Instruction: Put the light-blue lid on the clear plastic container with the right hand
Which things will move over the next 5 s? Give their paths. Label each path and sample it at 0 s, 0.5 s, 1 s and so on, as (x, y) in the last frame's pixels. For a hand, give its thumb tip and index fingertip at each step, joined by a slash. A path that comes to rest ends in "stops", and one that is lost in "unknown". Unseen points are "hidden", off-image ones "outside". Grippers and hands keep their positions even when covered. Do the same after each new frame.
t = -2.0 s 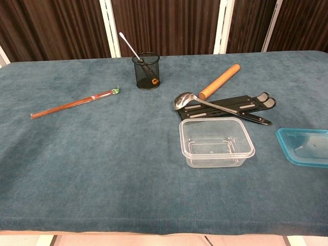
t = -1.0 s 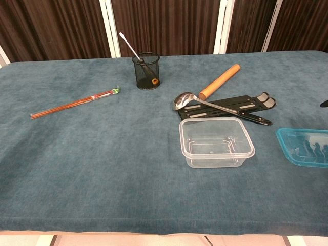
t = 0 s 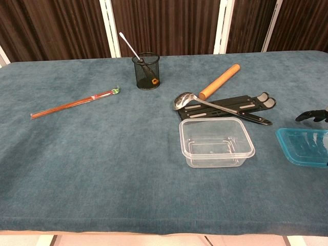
light-blue lid: (317, 148) (317, 148) (317, 148) (317, 148) (317, 148) (316, 147) (315, 143) (308, 128) (280, 91) (238, 104) (222, 124)
right robot hand: (327, 165)/(296, 120) (324, 167)/(293, 123) (324, 168)/(293, 126) (323, 167)/(293, 128) (323, 167)/(293, 129) (322, 167)/(293, 130) (320, 162)/(294, 125) (313, 146)/(287, 107) (289, 110)/(259, 68) (243, 122)/(219, 83) (225, 144)/(205, 105)

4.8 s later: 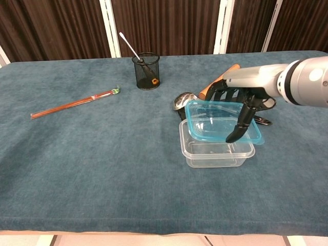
light-blue lid: (223, 122) (220, 128) (217, 133) (215, 135) (215, 137) (215, 139) (214, 139) (215, 138) (217, 138) (217, 137) (216, 136)
right robot hand: (227, 141)/(206, 103) (223, 148)/(203, 109) (220, 153)/(200, 113) (218, 156)/(198, 117) (217, 158)/(198, 119) (217, 160)/(198, 120) (217, 160)/(198, 120) (218, 159)/(198, 119) (223, 161)/(198, 115) (225, 160)/(198, 111) (225, 153)/(197, 105)

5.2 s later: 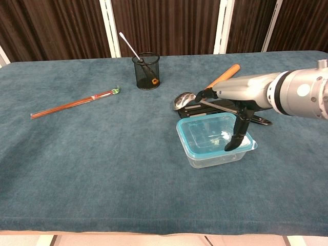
right robot hand: (225, 150)/(196, 101) (219, 142)/(197, 108) (209, 145)/(191, 117) (206, 149)/(190, 122) (205, 150)/(192, 125) (204, 151)/(192, 126) (205, 151)/(193, 126) (206, 152)/(194, 127) stops

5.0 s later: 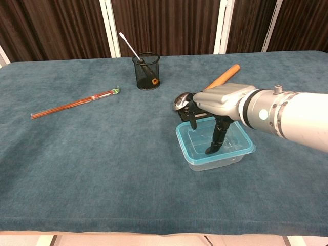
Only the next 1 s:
right robot hand: (206, 153)/(195, 129) (217, 128)/(196, 96) (315, 106)/(275, 30)

